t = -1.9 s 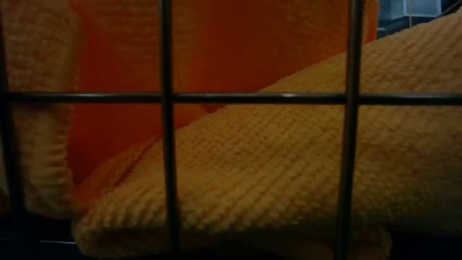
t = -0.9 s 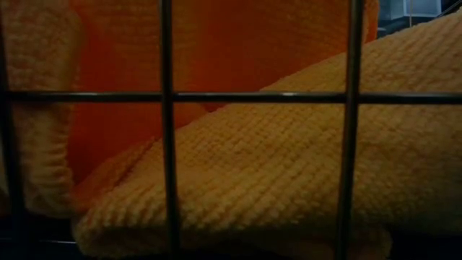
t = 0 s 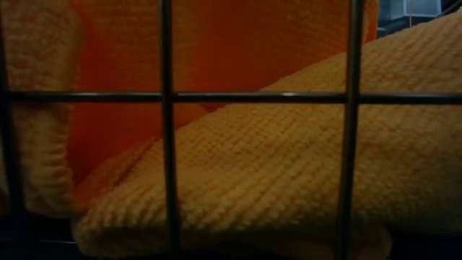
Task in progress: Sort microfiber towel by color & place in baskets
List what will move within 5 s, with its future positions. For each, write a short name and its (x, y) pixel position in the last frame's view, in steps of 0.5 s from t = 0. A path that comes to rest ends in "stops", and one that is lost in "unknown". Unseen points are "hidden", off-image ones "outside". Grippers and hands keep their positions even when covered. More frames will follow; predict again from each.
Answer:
black wire basket: (231, 130) (231, 130) (231, 130) (231, 130) (231, 130) (233, 130) (238, 129) stops

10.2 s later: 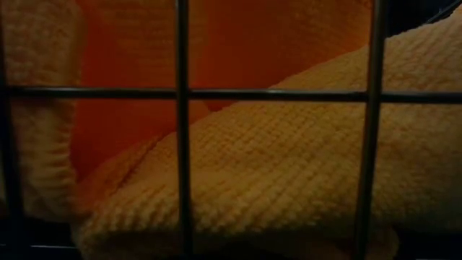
black wire basket: (241, 129) (241, 129) (241, 129) (241, 129) (241, 129) (241, 129) (241, 129) (241, 129) (241, 129) (246, 127) (255, 125)
orange microfiber towel: (234, 124) (234, 124) (234, 124) (234, 124) (234, 124) (234, 124) (234, 124) (234, 124) (234, 124) (240, 125) (251, 127)

